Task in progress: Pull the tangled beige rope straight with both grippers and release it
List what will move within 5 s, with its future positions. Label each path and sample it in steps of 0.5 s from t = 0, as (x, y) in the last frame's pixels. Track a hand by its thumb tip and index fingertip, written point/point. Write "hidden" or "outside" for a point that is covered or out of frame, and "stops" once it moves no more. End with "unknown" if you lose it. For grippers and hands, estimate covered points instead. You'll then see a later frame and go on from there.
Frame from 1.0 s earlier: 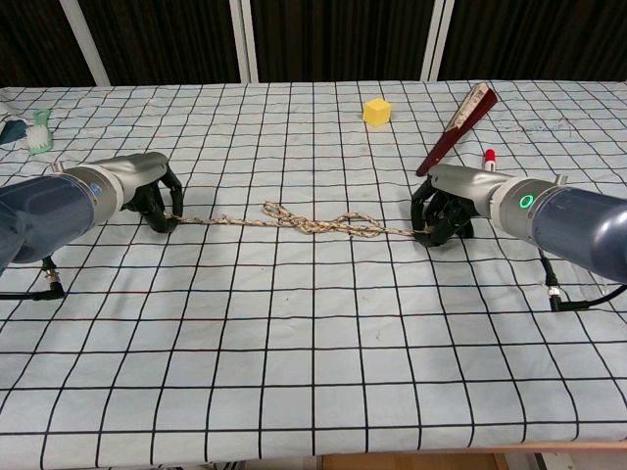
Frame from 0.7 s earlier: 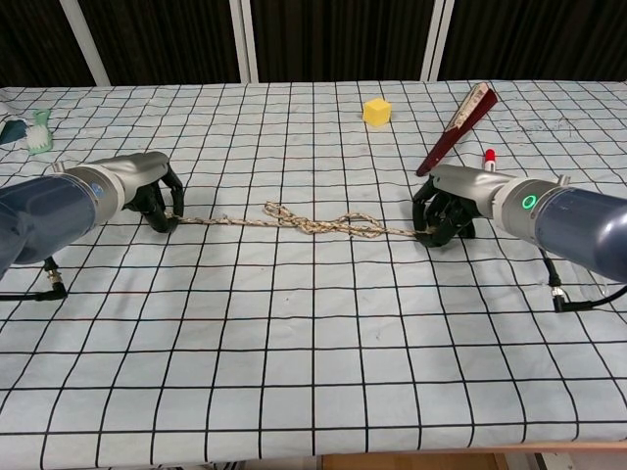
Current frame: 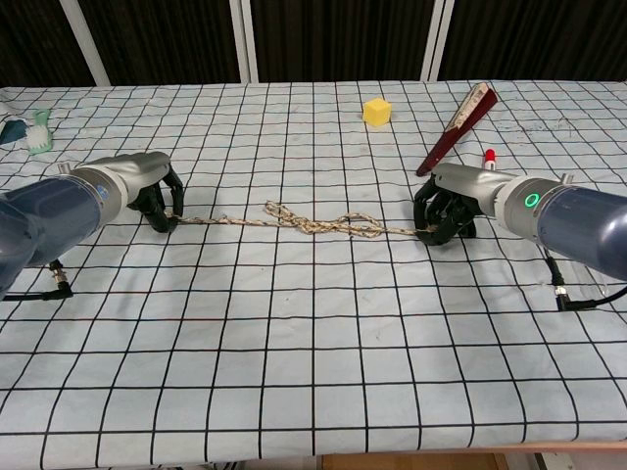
beige rope: (311, 224) (312, 213) (315, 162) (341, 146) (348, 148) (351, 195) (348, 193) (349, 178) (345, 190) (318, 207) (318, 207)
left robot hand: (172, 224)/(178, 214) (172, 210)/(178, 201) (159, 168)/(165, 159) (128, 158)/(134, 148) (100, 155)/(107, 146) (86, 161)/(93, 153) (76, 175)/(83, 167) (62, 186)/(69, 177) (59, 205)/(66, 197) (69, 213)/(75, 205) (67, 223)/(78, 171)
right robot hand: (422, 237)/(420, 227) (425, 218)/(423, 210) (452, 160)/(451, 150) (505, 139)/(504, 130) (579, 130)/(578, 121) (615, 135)/(616, 126) (625, 151)/(625, 142) outside outside (625, 209)/(624, 190) outside

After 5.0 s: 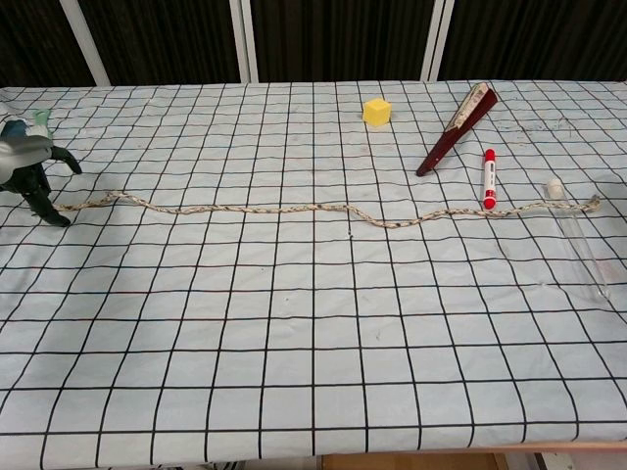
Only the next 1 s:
left robot hand: (67, 223)/(78, 171) (62, 194)/(73, 125) outside

